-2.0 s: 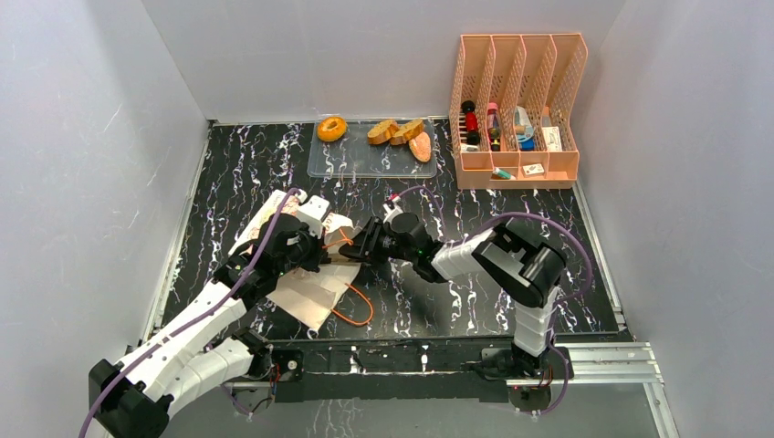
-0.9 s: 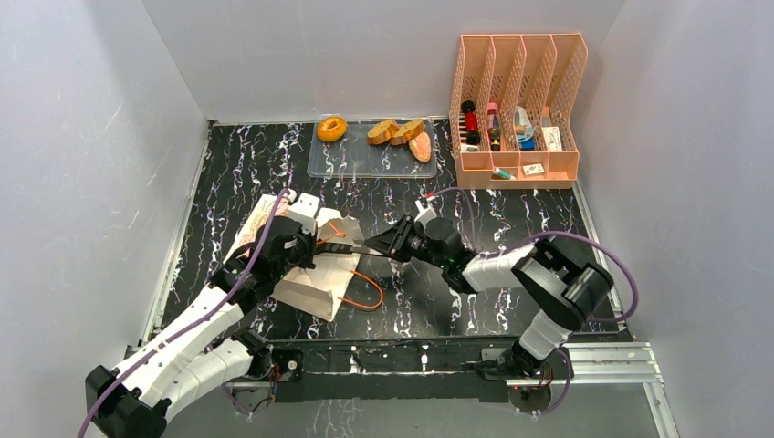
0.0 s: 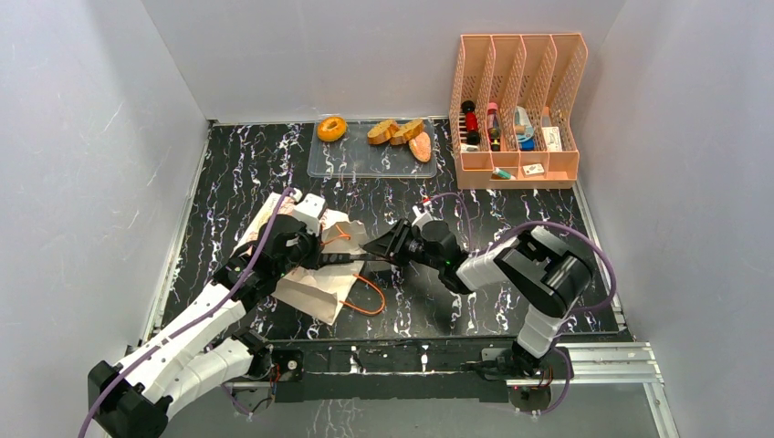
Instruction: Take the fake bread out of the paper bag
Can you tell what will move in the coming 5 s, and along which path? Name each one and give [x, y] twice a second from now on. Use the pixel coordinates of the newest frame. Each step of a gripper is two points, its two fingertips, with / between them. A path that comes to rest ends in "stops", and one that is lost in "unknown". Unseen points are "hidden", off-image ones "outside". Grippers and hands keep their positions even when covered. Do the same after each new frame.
black and metal tongs: [345, 259] [335, 257] [327, 255] [358, 251] [385, 250] [396, 257] [391, 257] [385, 256] [379, 254] [377, 257] [375, 259]
robot's right gripper: [365, 248]/[368, 251] [347, 244]/[350, 247] [341, 256]/[341, 256] [369, 250]/[370, 250] [401, 257]/[402, 257] [402, 260]/[403, 260] [396, 256]/[399, 258] [392, 253]/[396, 255] stops

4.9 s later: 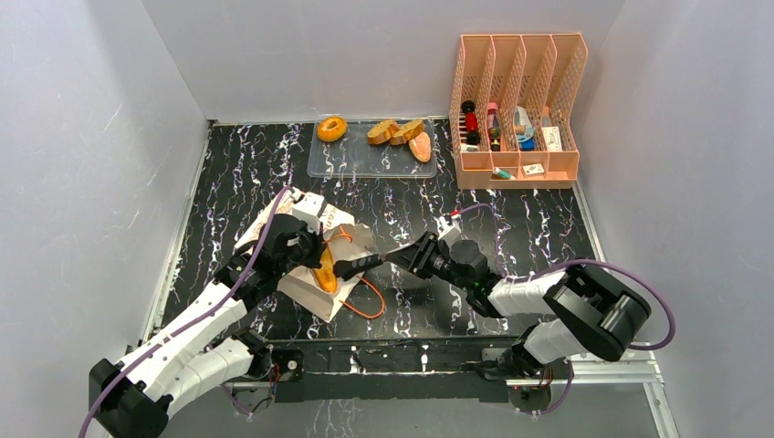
black and metal tongs: [376, 259] [368, 260] [361, 260] [356, 260] [357, 261] [364, 258] [371, 255] [354, 257] [353, 258] [365, 256] [366, 253]
long orange fake bread: [324, 267] [320, 267] [318, 267] hidden hidden [310, 265] [308, 261] hidden hidden hidden hidden
robot's left gripper: [326, 243]/[326, 243] [329, 245]/[329, 245] [332, 246]/[332, 246] [335, 250]/[335, 250] [330, 245]/[330, 245] [323, 241]/[323, 241] [331, 236]/[331, 236] [330, 225]/[330, 225] stops
robot's right gripper: [387, 258]/[390, 259] [377, 253]/[380, 254] [371, 255]/[375, 256] [356, 260]/[358, 261] [363, 255]/[363, 255] [379, 255]/[379, 255] [372, 246]/[372, 246] [360, 260]/[368, 262] [373, 253]/[382, 250] [371, 223]/[405, 208] [376, 257]/[399, 231]

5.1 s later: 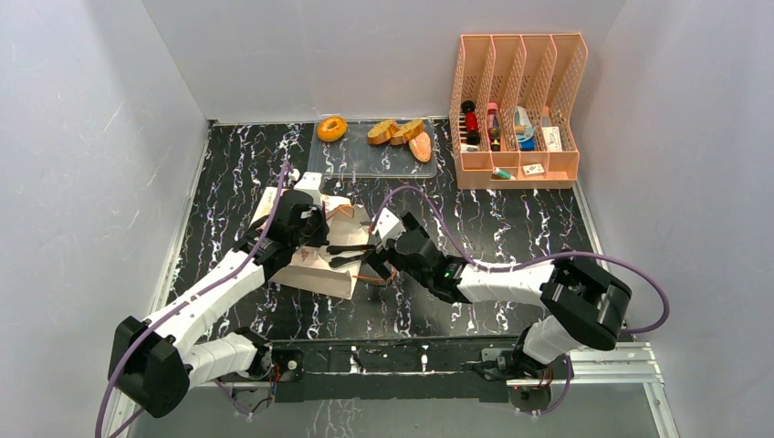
paper bag with orange handles: [307, 242] [306, 242] [305, 242] [304, 242] [305, 242] [312, 245] [320, 248] stops
black and metal tongs: [365, 253] [363, 249] [358, 242] [353, 234] [350, 229] [360, 241] [370, 253] [366, 274] [362, 297] stops
robot's left gripper: [327, 228]/[327, 228] [327, 232]/[327, 232] [329, 232]/[329, 232] [326, 230]/[326, 230] [324, 229]/[324, 229] [325, 226]/[325, 226] [331, 234]/[331, 234] [334, 238]/[334, 238] stops
robot's right gripper: [375, 255]/[399, 230] [377, 258]/[397, 232] [371, 253]/[388, 227] [365, 242]/[376, 224] [373, 245]/[375, 243] [370, 258]/[371, 257] [381, 282]/[384, 281] [374, 286]/[378, 286] [368, 288]/[371, 290] [356, 304]/[366, 298] [363, 303]/[374, 293]

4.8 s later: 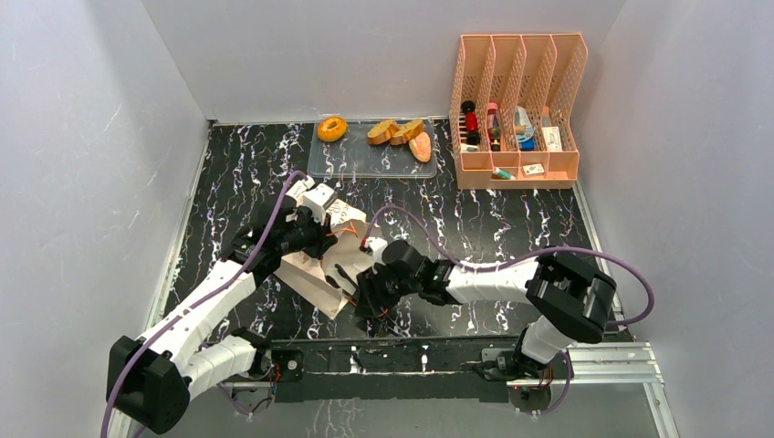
paper bag with orange handles: [323, 249] [323, 249] [322, 249] [320, 251] [317, 256] [309, 250] [305, 244] [305, 237] [302, 223] stops
black and metal tongs: [363, 301] [366, 293] [366, 288] [369, 286] [370, 277] [351, 260] [343, 251] [339, 244] [331, 227] [330, 224] [329, 220]
long orange fake bread: hidden [317, 255] [317, 255] [316, 258] [312, 262] [301, 253] [298, 249] [298, 247] hidden hidden hidden
robot's left gripper: [338, 239]/[338, 239] [338, 240]/[338, 240] [338, 240]/[338, 240] [334, 235]/[339, 238] [318, 223]/[346, 238] [306, 216]/[336, 228] [290, 212]/[324, 216] [253, 211]/[289, 205] [266, 211]/[301, 206] [281, 233]/[315, 230] [287, 240]/[321, 235]
robot's right gripper: [358, 311]/[368, 303] [362, 299]/[373, 290] [368, 301]/[377, 293] [368, 292]/[371, 290] [368, 289]/[372, 286] [371, 283]/[375, 280] [332, 244]/[336, 242] [326, 238]/[330, 236] [339, 246]/[343, 244] [316, 217]/[319, 216] [317, 218]/[321, 216]

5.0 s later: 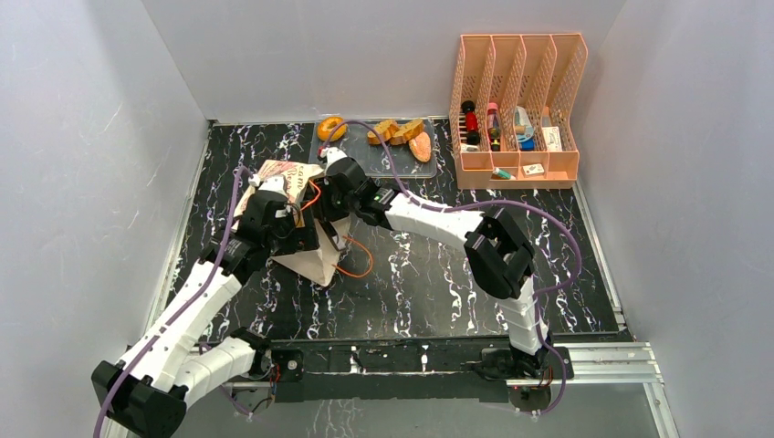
paper bag with orange handles: [296, 221] [304, 215] [308, 211] stops
black and metal tongs: [329, 220] [332, 210] [354, 222] [382, 242] [409, 236] [414, 227] [405, 227] [395, 225] [385, 222] [385, 219] [369, 220]
robot's left gripper: [280, 241]/[315, 237] [288, 250]/[323, 250] [284, 217]/[318, 212] [298, 203]/[328, 196] [328, 203]/[355, 197] [352, 201]/[375, 194] [364, 198]/[382, 190] [365, 196]/[383, 188] [375, 195]/[382, 191] [372, 188]/[372, 187] [352, 184]/[353, 184]
robot's right gripper: [314, 213]/[318, 212] [322, 205]/[326, 204] [348, 222]/[351, 221] [383, 246]/[387, 245] [414, 238]/[418, 238] [409, 230]/[413, 229] [398, 234]/[402, 233] [386, 226]/[390, 225] [379, 220]/[383, 219] [381, 222]/[385, 221] [408, 214]/[412, 213]

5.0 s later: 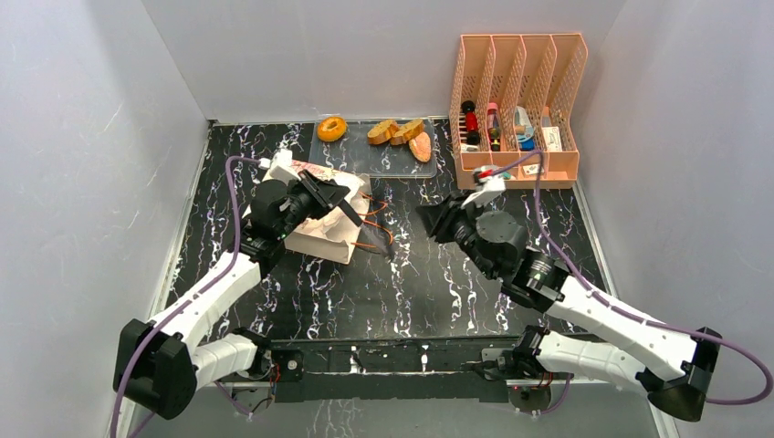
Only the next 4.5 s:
black and metal tongs: [365, 220] [363, 239] [347, 297] [322, 312] [305, 322] [306, 321] [326, 310] [347, 299] [368, 285] [389, 276]
robot's left gripper: [346, 189]/[347, 189] [353, 180]/[356, 178] [353, 180]/[355, 179] [324, 182]/[337, 177] [286, 183]/[308, 171] [280, 187]/[304, 175] [275, 189]/[301, 176] [275, 190]/[302, 177] [291, 200]/[322, 193] [295, 209]/[329, 206]
robot's right gripper: [417, 208]/[421, 207] [401, 203]/[402, 203] [375, 242]/[385, 239] [355, 280]/[366, 268] [332, 290]/[338, 274] [332, 285]/[332, 283] [342, 290]/[342, 290] [382, 294]/[382, 294] [401, 291]/[401, 291] [416, 279]/[416, 279]

